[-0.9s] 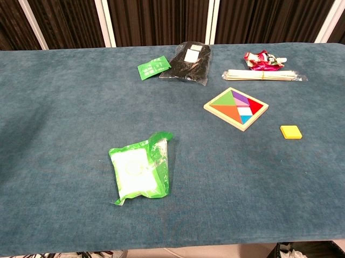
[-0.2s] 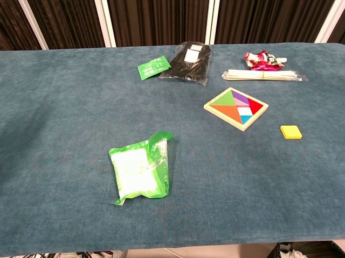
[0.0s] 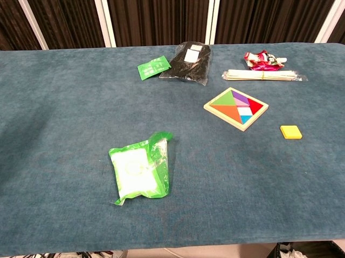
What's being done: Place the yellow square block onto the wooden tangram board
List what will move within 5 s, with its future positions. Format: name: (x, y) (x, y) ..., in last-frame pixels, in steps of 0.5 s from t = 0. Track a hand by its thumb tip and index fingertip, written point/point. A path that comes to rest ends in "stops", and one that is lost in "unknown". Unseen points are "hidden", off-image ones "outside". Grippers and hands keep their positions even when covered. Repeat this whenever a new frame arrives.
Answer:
yellow square block: (291, 132) (291, 132) (291, 132) (291, 132) (291, 132) (291, 132) (289, 130) (280, 114) (257, 100) (248, 99) (248, 105)
right robot hand: outside outside (319, 77)/(296, 41) (310, 130)/(295, 108) (303, 141)/(294, 123) (298, 139)/(291, 126) (293, 136)/(286, 124) (282, 121)/(276, 106) (259, 105)/(253, 93) (250, 105)/(245, 94) (251, 111)/(246, 99)

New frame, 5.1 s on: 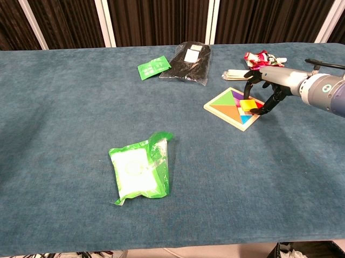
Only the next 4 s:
right robot hand: (251, 111)/(246, 99) (249, 113)/(244, 102) (249, 112)/(244, 102) (248, 113)/(243, 102) (247, 114)/(242, 103) (247, 113)/(242, 103) (247, 112)/(241, 103) (249, 112)/(240, 103) (248, 105)/(238, 89)

